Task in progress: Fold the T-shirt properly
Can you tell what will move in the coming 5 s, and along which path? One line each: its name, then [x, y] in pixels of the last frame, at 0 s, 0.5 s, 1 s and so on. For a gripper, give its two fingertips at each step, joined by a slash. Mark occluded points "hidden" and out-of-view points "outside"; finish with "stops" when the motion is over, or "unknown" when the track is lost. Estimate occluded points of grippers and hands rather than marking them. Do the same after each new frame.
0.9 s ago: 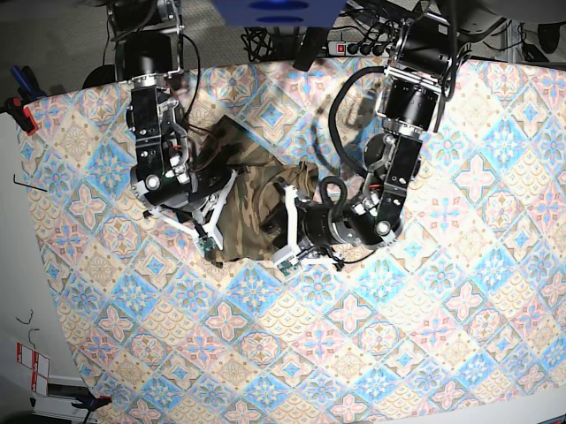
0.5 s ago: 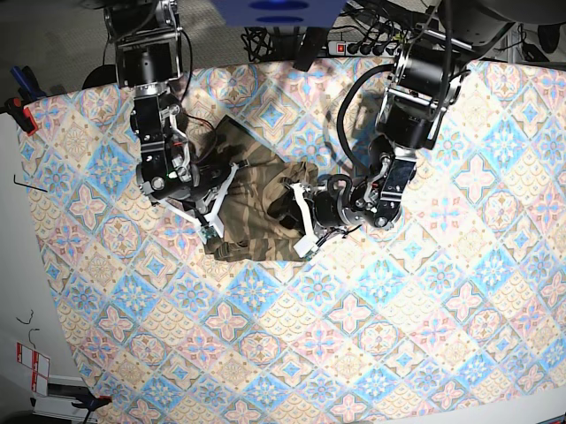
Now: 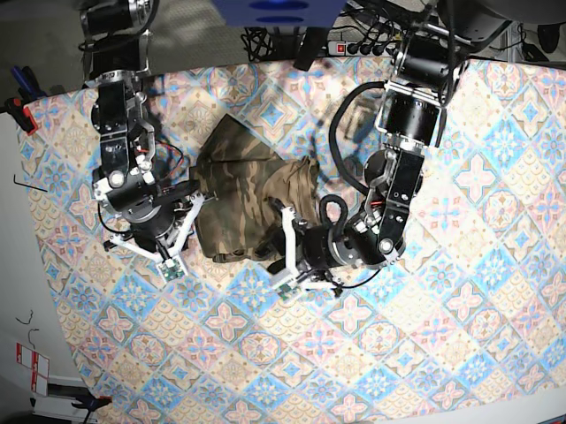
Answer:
robot's left gripper: [273, 256]/[264, 243] [289, 171]/[282, 157] [265, 132]/[259, 118] [286, 170]/[279, 158] [296, 203]/[287, 194] [278, 217]/[269, 208] [294, 226]/[285, 217] [331, 226]/[323, 216] [372, 191]/[361, 184] [404, 154]/[392, 150] [426, 107]/[414, 105]
robot's right gripper: [182, 230]/[176, 233] [186, 247]/[180, 249] [219, 273]/[214, 276] [197, 252]/[193, 256] [201, 200]/[198, 204] [207, 182]/[205, 186] [169, 231]/[165, 234] [101, 210]/[96, 211] [105, 148]/[100, 148] [113, 96]/[108, 96] [111, 63]/[106, 63]

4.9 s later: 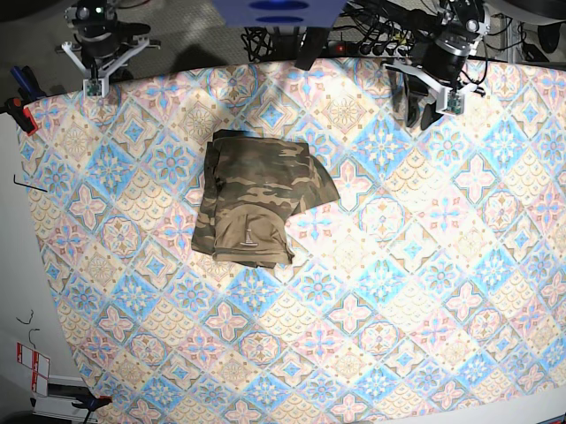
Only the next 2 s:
robot's left gripper: [419, 117]/[408, 114] [433, 79]/[421, 78] [416, 27]/[405, 26] [375, 9]/[366, 7] [368, 13]/[359, 12]
robot's right gripper: [116, 64]/[111, 64] [115, 45]/[110, 45] [140, 8]/[135, 7] [162, 3]/[158, 3] [201, 12]/[197, 12]

